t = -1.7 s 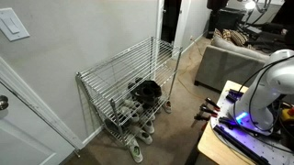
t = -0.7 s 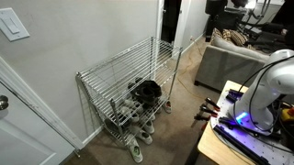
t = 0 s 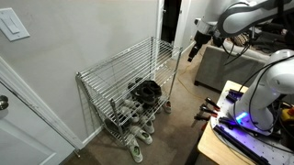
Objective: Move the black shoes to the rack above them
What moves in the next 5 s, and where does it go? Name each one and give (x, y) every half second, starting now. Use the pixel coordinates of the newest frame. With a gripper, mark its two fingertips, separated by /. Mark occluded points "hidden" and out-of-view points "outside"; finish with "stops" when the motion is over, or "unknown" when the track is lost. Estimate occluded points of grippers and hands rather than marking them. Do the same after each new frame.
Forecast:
gripper: (195, 54)/(190, 61) (185, 52)/(179, 58) (183, 56)/(177, 61) (183, 56)/(177, 61) (179, 67)/(173, 72) (176, 77)/(171, 82) (170, 83)/(164, 89) (170, 85)/(164, 90) (169, 83)/(163, 88) (167, 82)/(162, 87) (161, 84)/(155, 89)

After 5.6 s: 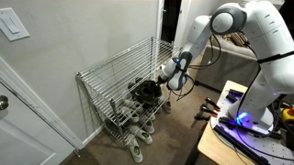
gripper: (159, 85)/(153, 90) (158, 87)/(153, 93) (155, 88)/(150, 94) (153, 89)/(147, 94) (153, 88)/(147, 94) (153, 85)/(147, 91) (156, 83)/(149, 89) (157, 86)/(151, 92) (155, 89)/(149, 95) (153, 91)/(150, 93) (152, 91)/(151, 92)

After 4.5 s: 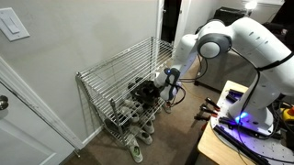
black sneaker with white logo: (142, 93) (144, 93) (145, 93) (148, 93) (160, 95) (167, 97) (166, 96) (163, 93) (161, 91) (166, 90) (171, 89)
black sneaker: (149, 87) (150, 86) (152, 85) (155, 85) (165, 86) (171, 88) (171, 86) (169, 82) (168, 80) (171, 78) (175, 77)
gripper: (153, 91)/(150, 93) (152, 91)/(151, 92) (155, 90)/(154, 91) (159, 89)/(157, 90) (170, 90)/(169, 92) (176, 91)/(175, 93) (181, 90)/(180, 92) (175, 87)/(174, 89) (174, 85)/(173, 87) (183, 86)/(182, 88) (183, 81)/(182, 83)

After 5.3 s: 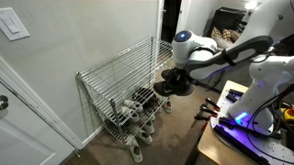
black sneaker with white logo: (173, 88) (170, 79) (166, 70) (157, 63) (147, 64) (136, 67) (137, 67) (137, 67) (135, 67) (133, 65) (130, 63)
black sneaker: (176, 77) (172, 67) (168, 57) (161, 50) (154, 52) (145, 58) (147, 60) (148, 61) (146, 60) (144, 58) (142, 55)
gripper: (183, 78)/(182, 80) (181, 68)/(180, 70) (177, 59)/(175, 61) (170, 53)/(168, 56) (161, 59)/(160, 61) (149, 63)/(148, 64) (151, 65)/(149, 66) (150, 65)/(148, 66) (149, 65)/(147, 66) (147, 63)/(145, 64) (145, 61)/(143, 62)

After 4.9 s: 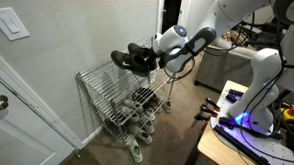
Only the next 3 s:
black sneaker with white logo: (130, 63) (130, 65) (130, 65) (131, 66) (131, 71) stops
black sneaker: (142, 55) (142, 56) (142, 56) (142, 57) (144, 62) stops
gripper: (145, 61)/(143, 62) (145, 62)/(143, 63) (145, 62)/(143, 63) (145, 63)/(143, 65) (148, 61)/(142, 66) (147, 56)/(139, 63) (149, 49)/(140, 55)

